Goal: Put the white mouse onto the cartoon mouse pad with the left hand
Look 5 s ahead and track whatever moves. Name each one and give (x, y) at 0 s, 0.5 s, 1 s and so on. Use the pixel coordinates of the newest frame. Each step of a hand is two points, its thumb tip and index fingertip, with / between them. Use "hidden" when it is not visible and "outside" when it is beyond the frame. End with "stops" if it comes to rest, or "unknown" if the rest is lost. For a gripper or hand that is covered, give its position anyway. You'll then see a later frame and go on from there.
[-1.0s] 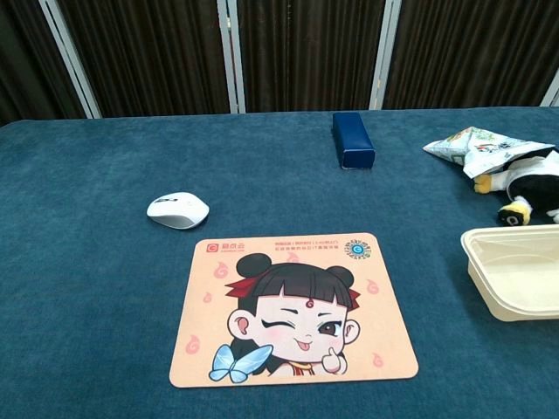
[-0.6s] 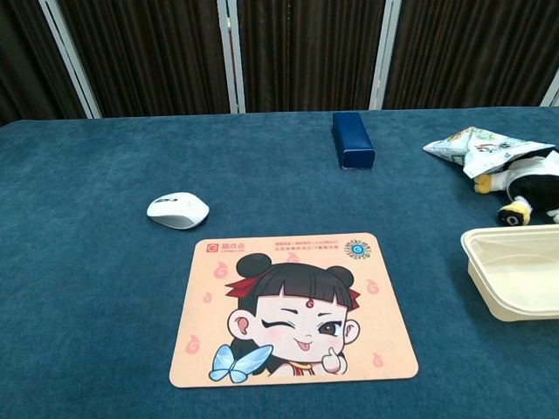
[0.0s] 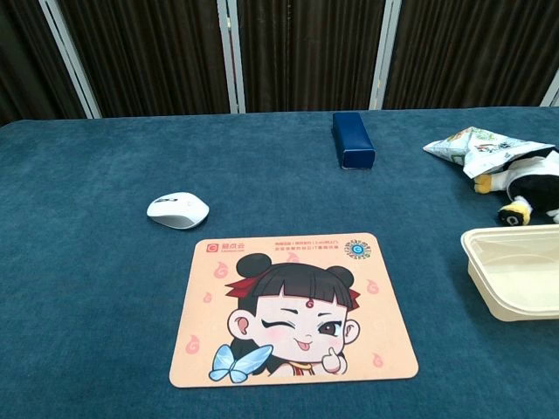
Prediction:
white computer mouse: (178, 210) (178, 210) (178, 210) (178, 210) (178, 210) (178, 210) (178, 210) (183, 207) (207, 196) (238, 218) (254, 253)
five-fingered robot hand: outside outside outside (55, 154)/(93, 68) (114, 196)/(153, 133) (145, 217)/(182, 163) (165, 226)/(194, 183) (176, 224)/(200, 191) (196, 214)/(225, 183) (219, 234)/(262, 210) (230, 265)/(279, 248)

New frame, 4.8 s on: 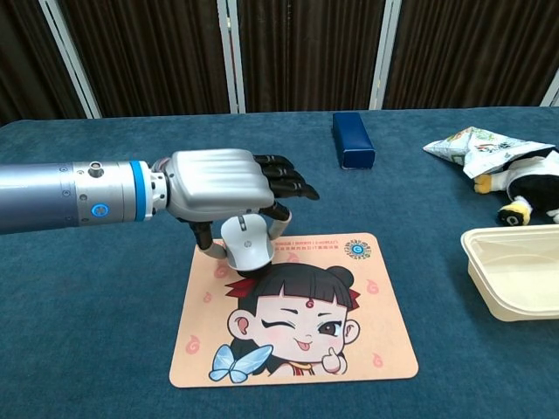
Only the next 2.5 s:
white computer mouse: (247, 242) (265, 270) (276, 285) stops
five-fingered robot hand: (224, 255)/(272, 235) (240, 280)/(290, 267) (249, 293)/(317, 279) (242, 258)/(331, 229) (162, 176)/(249, 107) outside

